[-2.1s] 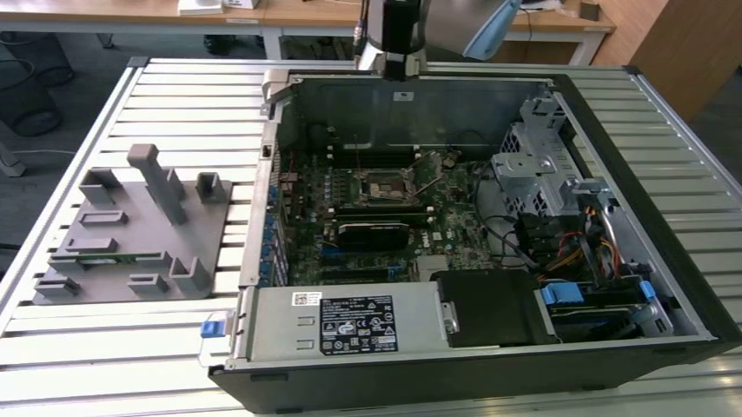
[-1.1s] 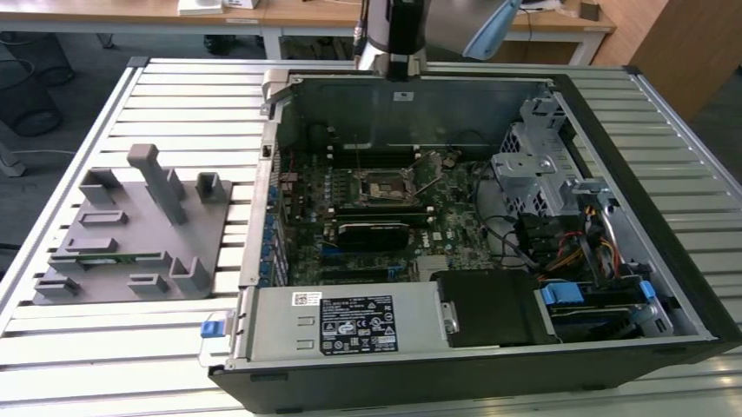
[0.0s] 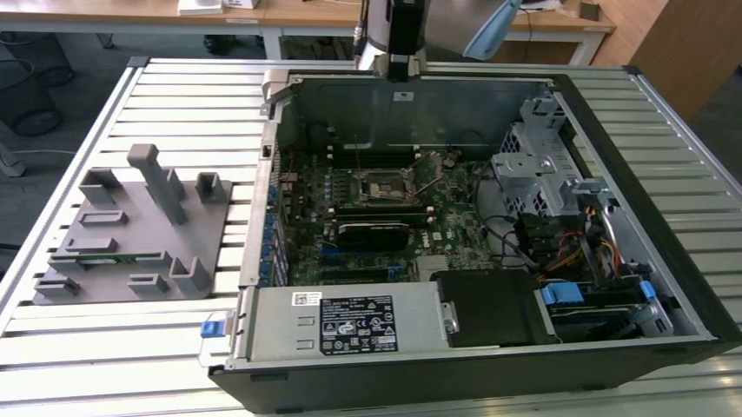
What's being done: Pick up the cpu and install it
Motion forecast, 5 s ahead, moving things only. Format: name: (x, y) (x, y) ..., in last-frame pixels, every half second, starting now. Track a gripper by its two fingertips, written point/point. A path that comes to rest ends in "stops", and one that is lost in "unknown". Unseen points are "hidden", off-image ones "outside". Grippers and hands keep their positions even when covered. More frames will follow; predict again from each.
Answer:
square silver CPU: (397, 67) (397, 67) (396, 69) (396, 74) (396, 78) (395, 83) (395, 86) (395, 87) (395, 89) stops
gripper: (395, 90)/(395, 68) (395, 90)/(395, 68) (395, 90)/(394, 68) (395, 96)/(393, 74) (395, 102)/(392, 80) (395, 105)/(391, 83) (395, 107)/(391, 85) (395, 109)/(390, 86) stops

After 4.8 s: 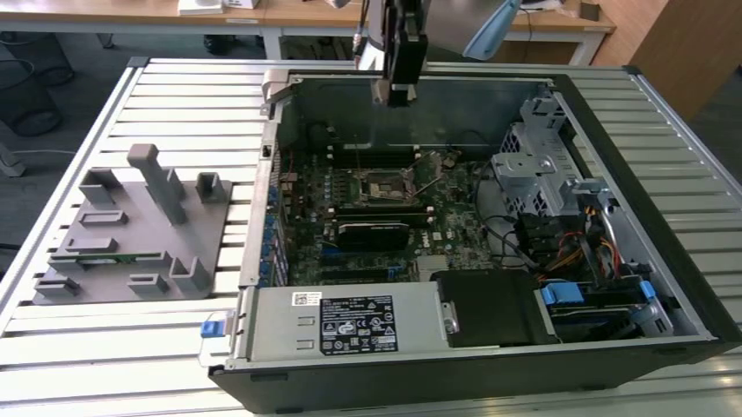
square silver CPU: (395, 93) (395, 96) (394, 101) (393, 104) (393, 106) (393, 109) (393, 111) (393, 114) (392, 117) (391, 121) (391, 125)
gripper: (394, 113)/(390, 91) (394, 116)/(390, 94) (393, 121)/(389, 99) (393, 124)/(389, 102) (393, 127)/(389, 105) (392, 129)/(388, 107) (392, 131)/(388, 109) (392, 134)/(388, 112) (391, 138)/(387, 116) (391, 143)/(387, 121) (390, 146)/(386, 124)

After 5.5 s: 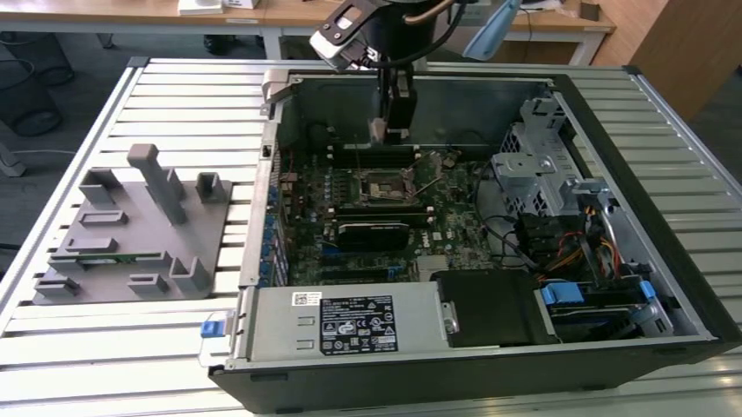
square silver CPU: (391, 130) (391, 132) (391, 133) (391, 134) (390, 138) (390, 141) (390, 146) (389, 149) (388, 153) (388, 157) (388, 161)
gripper: (389, 150)/(386, 128) (389, 151)/(385, 130) (389, 153)/(385, 131) (389, 154)/(385, 132) (389, 157)/(385, 135) (388, 161)/(385, 139) (388, 166)/(384, 144) (387, 168)/(383, 147) (386, 171)/(383, 150) (387, 175)/(383, 154) (387, 179)/(383, 158)

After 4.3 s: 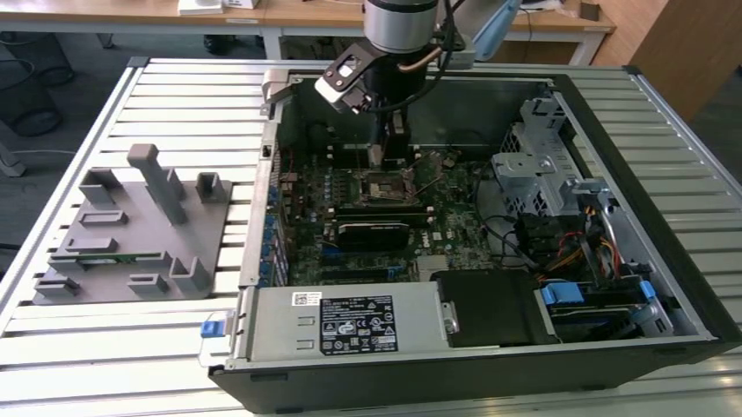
square silver CPU: (388, 155) (388, 160) (388, 163) (388, 166) (388, 170) (388, 175) (388, 178) stops
gripper: (387, 174)/(383, 153) (387, 178)/(383, 156) (387, 182)/(383, 161) (388, 185)/(384, 163) (387, 188)/(384, 167) (387, 192)/(384, 171) (387, 195)/(384, 174) stops

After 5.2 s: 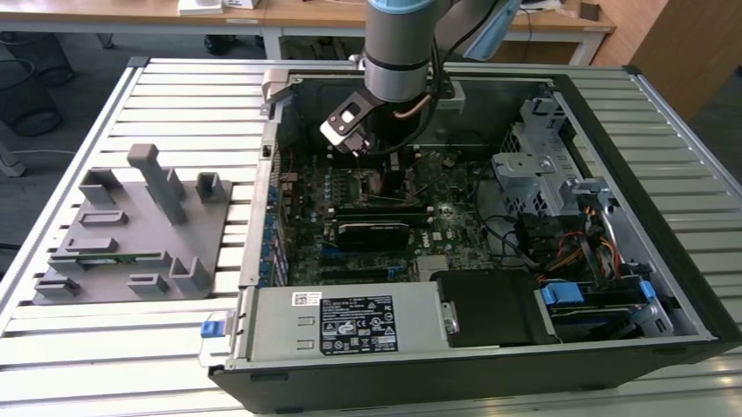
gripper: (385, 200)/(383, 180) (385, 201)/(383, 181) (385, 202)/(383, 181) (385, 203)/(382, 182) (385, 203)/(382, 182) (385, 204)/(382, 180) (385, 203)/(382, 179) (386, 200)/(383, 176) (386, 196)/(383, 176) (385, 191)/(384, 180) (385, 185)/(384, 184)

